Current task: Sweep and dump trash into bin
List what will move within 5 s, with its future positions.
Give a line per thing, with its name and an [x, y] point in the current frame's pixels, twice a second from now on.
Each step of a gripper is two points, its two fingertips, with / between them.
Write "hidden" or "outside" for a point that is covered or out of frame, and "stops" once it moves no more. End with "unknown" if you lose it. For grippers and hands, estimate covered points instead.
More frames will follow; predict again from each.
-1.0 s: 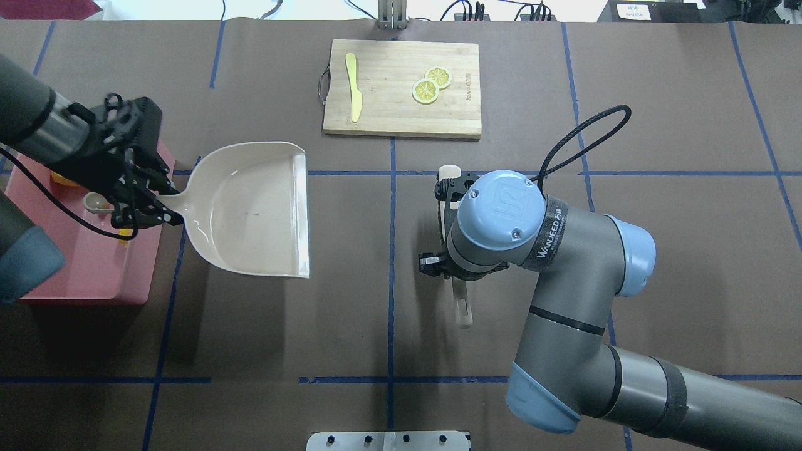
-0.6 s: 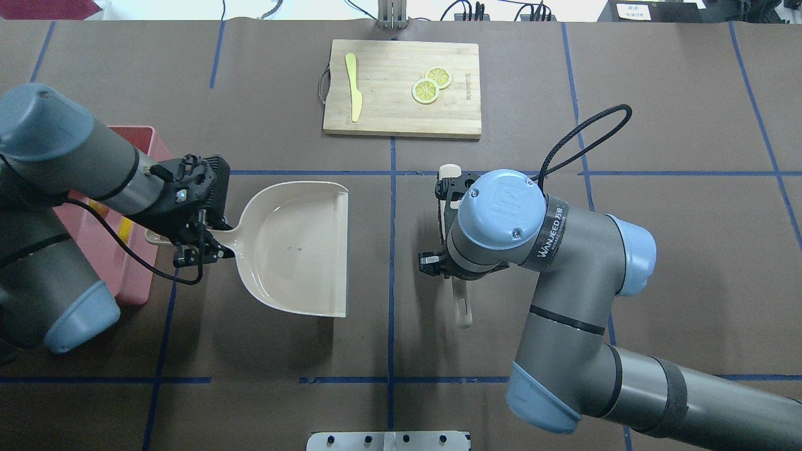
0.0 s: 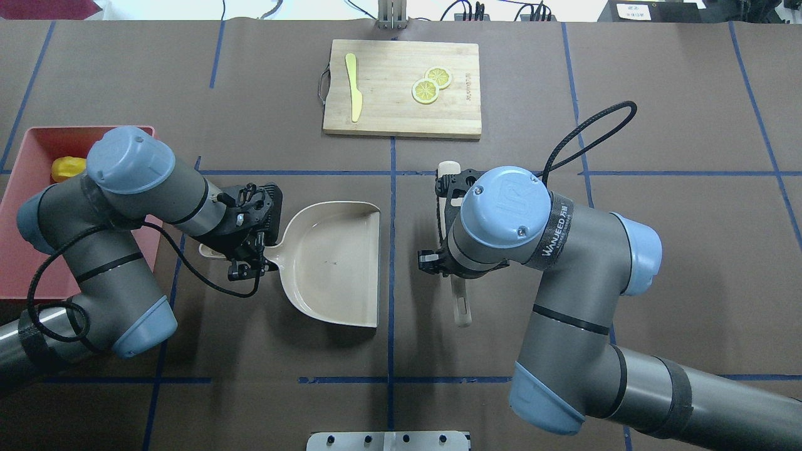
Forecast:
white hand brush with black bristles: [455, 237] [455, 237] [455, 236] [464, 231] [481, 217] [509, 201] [566, 178] [639, 174] [734, 225] [763, 247] [766, 256]
robot's left gripper: [278, 253]/[276, 270] [290, 251]/[287, 269] [289, 226]/[284, 272] [248, 182]/[252, 227] [111, 131]/[131, 171] outside outside outside outside stops
robot's right gripper: [444, 272]/[459, 272] [445, 272]/[459, 271] [445, 272]/[460, 271] [453, 267]/[467, 267] [474, 255]/[488, 254] [515, 236]/[529, 234] [568, 219]/[581, 216] [658, 220]/[671, 216] [736, 269]/[750, 267] [764, 292]/[778, 291] [768, 299]/[781, 298]

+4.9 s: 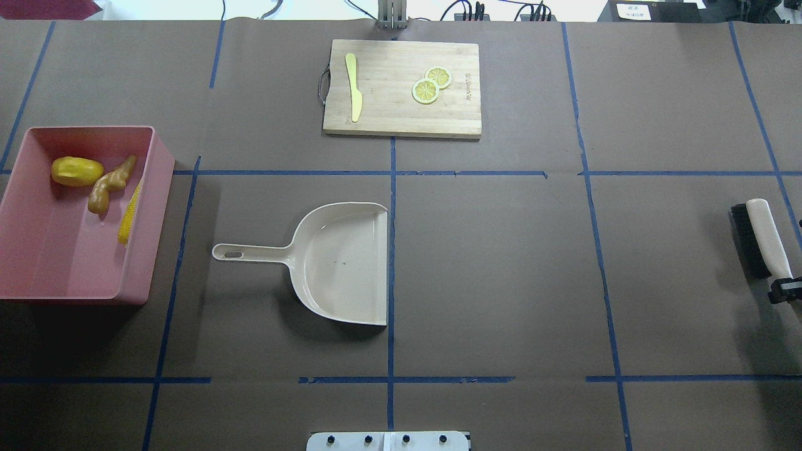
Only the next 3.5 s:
robot's right gripper: [769, 298]/[782, 297] [760, 298]/[784, 296] [796, 277]/outside outside outside outside outside outside

